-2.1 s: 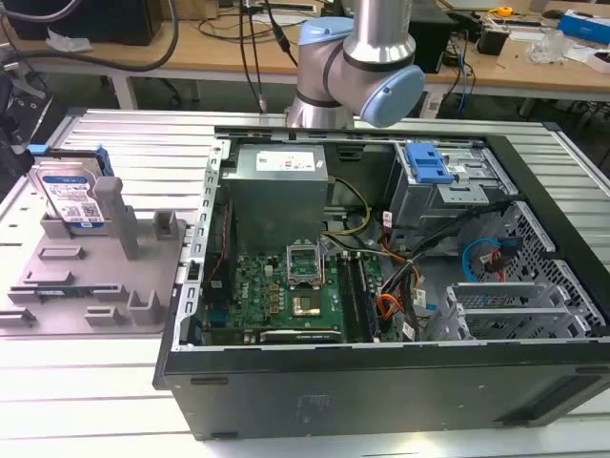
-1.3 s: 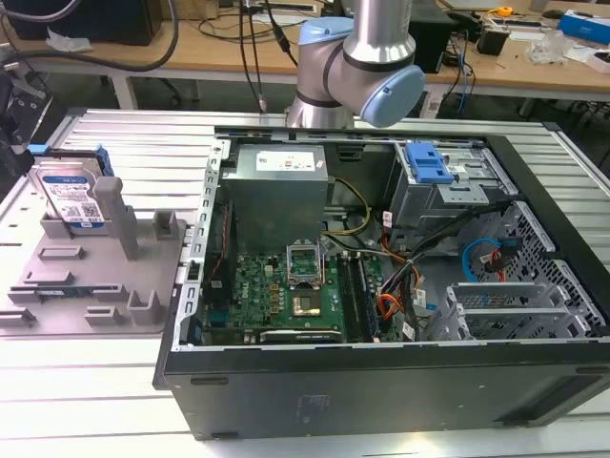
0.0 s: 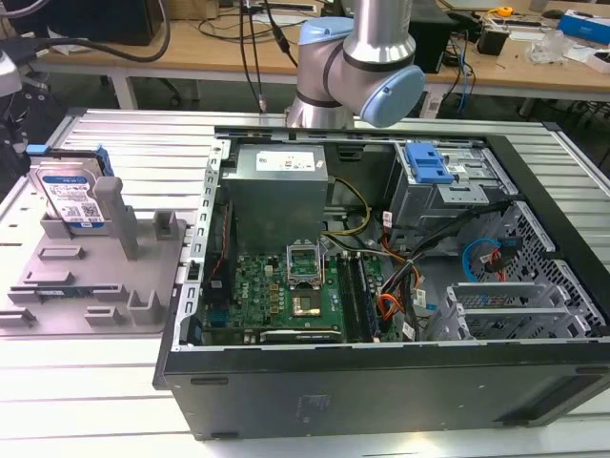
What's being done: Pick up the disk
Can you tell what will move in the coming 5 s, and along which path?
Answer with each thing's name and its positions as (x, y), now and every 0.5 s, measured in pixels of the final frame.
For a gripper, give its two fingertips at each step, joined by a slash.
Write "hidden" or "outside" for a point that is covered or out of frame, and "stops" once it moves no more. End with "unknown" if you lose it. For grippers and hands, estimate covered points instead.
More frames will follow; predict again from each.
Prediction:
black gripper: (18, 176)/(28, 164) (21, 175)/(27, 161) (27, 171)/(27, 154) (37, 166)/(34, 146) (40, 163)/(36, 143) (39, 162)/(33, 144) (38, 159)/(32, 143) (37, 159)/(31, 143) (34, 159)/(29, 143) (31, 159)/(28, 142) (29, 160)/(26, 142)

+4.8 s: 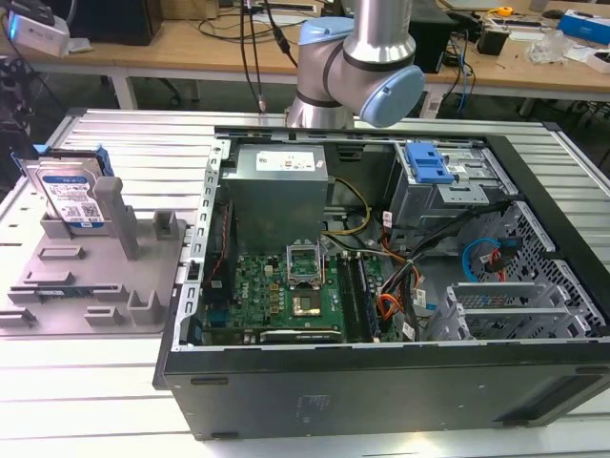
black gripper: (30, 159)/(27, 142) (28, 160)/(25, 142) (26, 160)/(24, 141) (23, 158)/(23, 139) (18, 156)/(21, 136) (18, 151)/(25, 131) (18, 147)/(29, 125) (17, 143)/(33, 120) stops

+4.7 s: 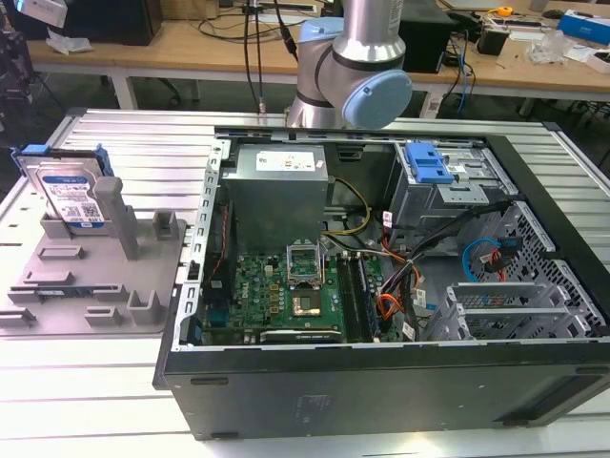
black gripper: (12, 139)/(31, 114) (16, 141)/(35, 117) (19, 144)/(38, 120) (21, 149)/(40, 125) (24, 154)/(43, 129) (26, 159)/(45, 134) (28, 163)/(47, 137) (29, 166)/(48, 140) (31, 169)/(50, 144) (32, 172)/(51, 147) (34, 174)/(53, 150)

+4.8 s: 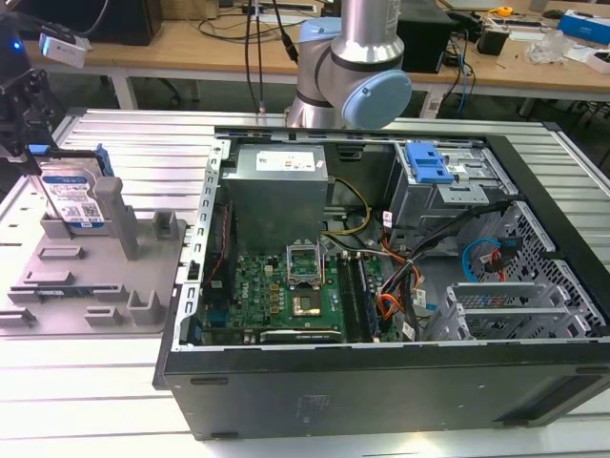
hard disk in blue caddy: (70, 191) (70, 191) (70, 191) (70, 191) (70, 191) (70, 191) (70, 191) (69, 189) (69, 187) (66, 181) (60, 168)
black gripper: (33, 174)/(52, 149) (35, 175)/(53, 151) (36, 176)/(53, 153) (37, 176)/(52, 155) (39, 176)/(51, 157) (41, 176)/(50, 159) (42, 176)/(48, 161) (41, 174)/(48, 159) (40, 173)/(47, 158) (37, 166)/(44, 151) (30, 152)/(36, 136)

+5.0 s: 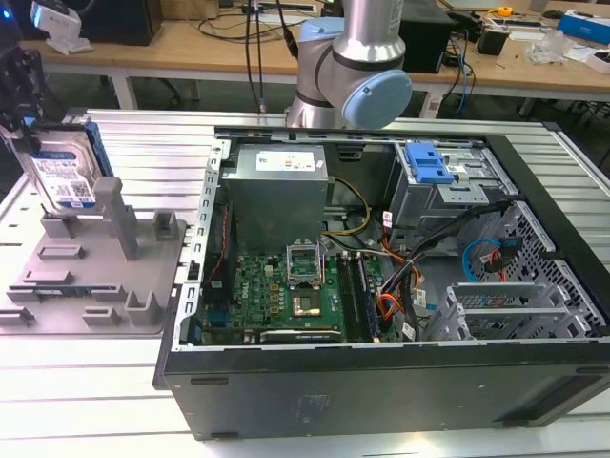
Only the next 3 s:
hard disk in blue caddy: (60, 168) (54, 151) (48, 132) (42, 113) (37, 93) (31, 73) (28, 61)
black gripper: (30, 152)/(36, 136) (21, 131)/(27, 116) (15, 119)/(22, 104) outside outside outside outside

